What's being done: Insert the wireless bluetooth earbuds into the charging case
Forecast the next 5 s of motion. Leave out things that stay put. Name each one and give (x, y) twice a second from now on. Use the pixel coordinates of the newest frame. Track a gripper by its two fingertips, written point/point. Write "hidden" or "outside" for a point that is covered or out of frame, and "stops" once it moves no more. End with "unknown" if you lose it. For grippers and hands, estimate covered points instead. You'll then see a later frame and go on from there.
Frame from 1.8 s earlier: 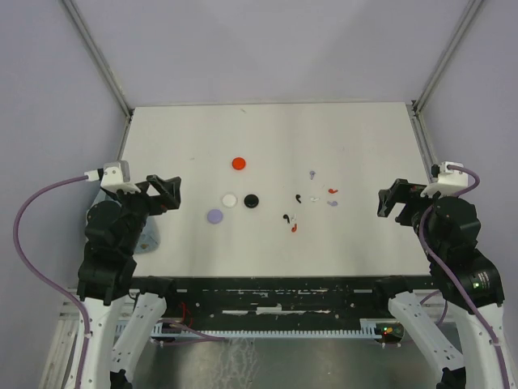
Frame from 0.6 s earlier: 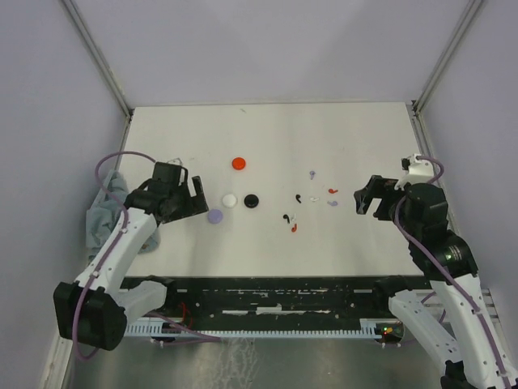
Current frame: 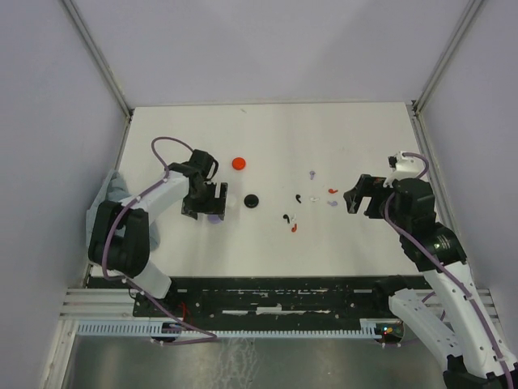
purple charging case: (215, 216) (215, 216) (217, 211) (229, 197) (238, 190) (244, 186) (247, 186) (246, 185) (254, 176) (257, 173) (256, 179)
robot's left gripper: (198, 218)/(222, 219) (204, 218)/(224, 220) (211, 214)/(225, 215) (225, 197)/(237, 191) (238, 192)/(246, 182) (243, 189)/(249, 178) (246, 190)/(251, 178) (241, 188)/(250, 171) (233, 174)/(245, 174) (246, 175)/(250, 186) (255, 178)/(256, 186)
robot's right gripper: (345, 194)/(373, 195) (342, 194)/(369, 195) (336, 194)/(361, 194) (296, 196)/(317, 192) (251, 201)/(269, 190) (242, 192)/(255, 184) (244, 186)/(248, 184) (245, 186)/(248, 184) (263, 170)/(265, 167) (259, 176)/(260, 173) (258, 180)/(259, 177)

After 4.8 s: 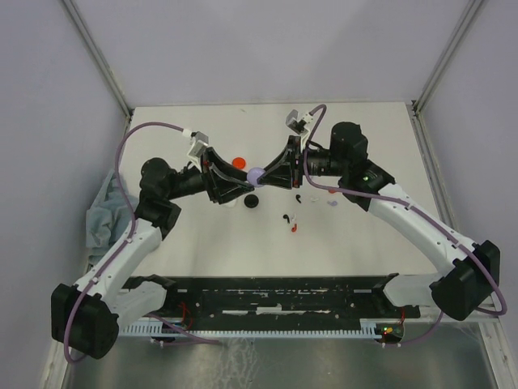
purple charging case: (256, 177) (257, 182) (258, 187) (258, 188) (256, 187) (252, 186) (251, 188) (249, 193) (249, 195) (247, 191) (244, 185)
robot's left gripper: (251, 176)/(254, 186) (255, 180)/(256, 184) (256, 188)/(257, 192) (256, 188)/(257, 192) (256, 186)/(258, 197) (257, 185)/(258, 193) (256, 189)/(257, 194) (253, 193)/(254, 199) (253, 196)/(254, 202) (254, 200)/(255, 207) (246, 189)/(249, 194)
robot's right gripper: (259, 178)/(259, 175) (258, 181)/(258, 178) (258, 183)/(259, 175) (256, 187)/(257, 183) (254, 186)/(255, 182) (251, 185)/(251, 181) (251, 186)/(251, 179) (252, 190)/(253, 180) (253, 189)/(255, 179) (256, 184)/(262, 173) (288, 178)/(304, 170)

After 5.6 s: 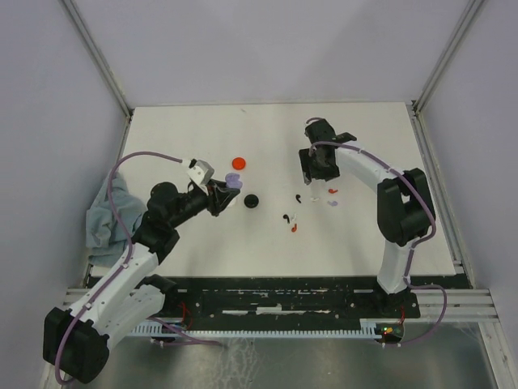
purple charging case: (233, 182) (234, 182) (235, 182) (236, 183) (239, 183) (244, 183) (246, 180) (246, 177) (245, 174) stops
purple earbud: hidden (312, 174) (312, 174) (312, 175) (313, 180) hidden hidden hidden (249, 172) hidden hidden
robot's left gripper: (235, 185)/(239, 189) (235, 185)/(239, 189) (236, 186)/(240, 190) (236, 187)/(240, 191) (240, 187)/(244, 191) (246, 186)/(249, 192) (249, 183)/(251, 189) (249, 178)/(251, 184) stops
robot's right gripper: (309, 182)/(326, 179) (310, 173)/(320, 172) (310, 170)/(317, 170) (311, 173)/(316, 173) (313, 177)/(316, 177) (302, 165)/(306, 165) (285, 161)/(288, 160) (261, 164)/(265, 163) (247, 168)/(250, 165) (243, 171)/(246, 168) (243, 172)/(246, 169)

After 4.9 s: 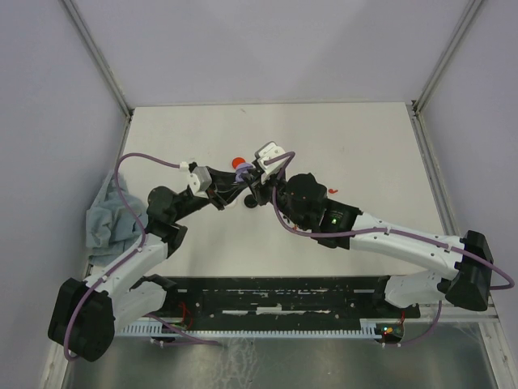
purple charging case: (244, 173) (244, 173) (244, 174) (244, 174) (244, 174) (242, 179) (240, 180) stops
robot's left gripper: (248, 175)/(251, 181) (248, 176)/(251, 182) (248, 176)/(251, 182) (248, 176)/(251, 182) (248, 177)/(251, 182) (246, 181)/(249, 186) (239, 184)/(243, 189) stops
robot's right gripper: (243, 172)/(246, 170) (242, 168)/(246, 165) (243, 168)/(246, 166) (240, 172)/(243, 170) (237, 177)/(248, 167) (256, 170)/(273, 159) (311, 184)/(329, 180) (322, 196)/(338, 195) (317, 197)/(330, 198) (316, 201)/(328, 201) (324, 205)/(337, 205)

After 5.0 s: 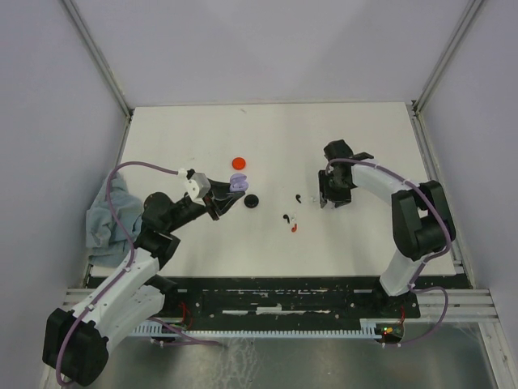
purple charging case: (238, 183) (238, 183) (239, 183) (240, 182) (242, 182) (246, 179) (247, 177) (247, 177) (246, 177) stops
purple earbud: (235, 186) (235, 186) (236, 186) (236, 186) (239, 185) (243, 183) (244, 179) (243, 179) (243, 179) (242, 181) (242, 184)
purple earbud: (332, 203) (333, 204) (333, 205) (332, 196) hidden hidden (258, 176) hidden hidden hidden hidden
robot's left gripper: (241, 185)/(244, 191) (241, 186)/(244, 191) (241, 186)/(245, 191) (242, 184)/(246, 190) (245, 185)/(248, 190) (249, 183)/(252, 188) stops
robot's right gripper: (323, 206)/(336, 206) (332, 201)/(341, 201) (333, 204)/(338, 204) (332, 194)/(335, 194) (309, 169)/(313, 168) (282, 158)/(285, 156) (259, 167)/(261, 164) (248, 171)/(250, 168) (246, 175)/(248, 172) (244, 179)/(249, 174) (242, 187)/(253, 174)

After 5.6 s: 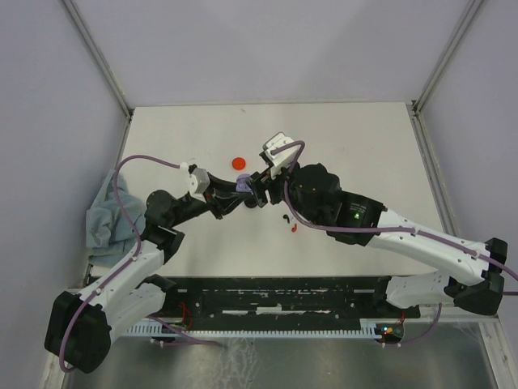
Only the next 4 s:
purple charging case: (244, 183) (244, 183) (245, 185) (248, 190) (252, 193) (255, 193) (256, 190) (253, 188) (245, 213)
purple earbud: (241, 186) (241, 187) (242, 188) (245, 193) (249, 195) (252, 195) hidden hidden hidden
purple earbud: (248, 188) (248, 188) (248, 189) (251, 194) (256, 197) (258, 197) hidden hidden hidden
robot's left gripper: (249, 186)/(251, 192) (248, 186)/(250, 192) (249, 188)/(251, 194) (250, 192)/(252, 198) (255, 196)/(256, 203) (259, 197)/(259, 204) (260, 191)/(261, 197) (254, 188)/(257, 192) (246, 222)/(250, 220)
robot's right gripper: (247, 179)/(267, 162) (250, 183)/(269, 166) (254, 182)/(274, 166) (261, 187)/(279, 167) (266, 206)/(274, 177) (259, 216)/(263, 188) (259, 214)/(263, 187) (267, 203)/(279, 180) (282, 209)/(302, 193)

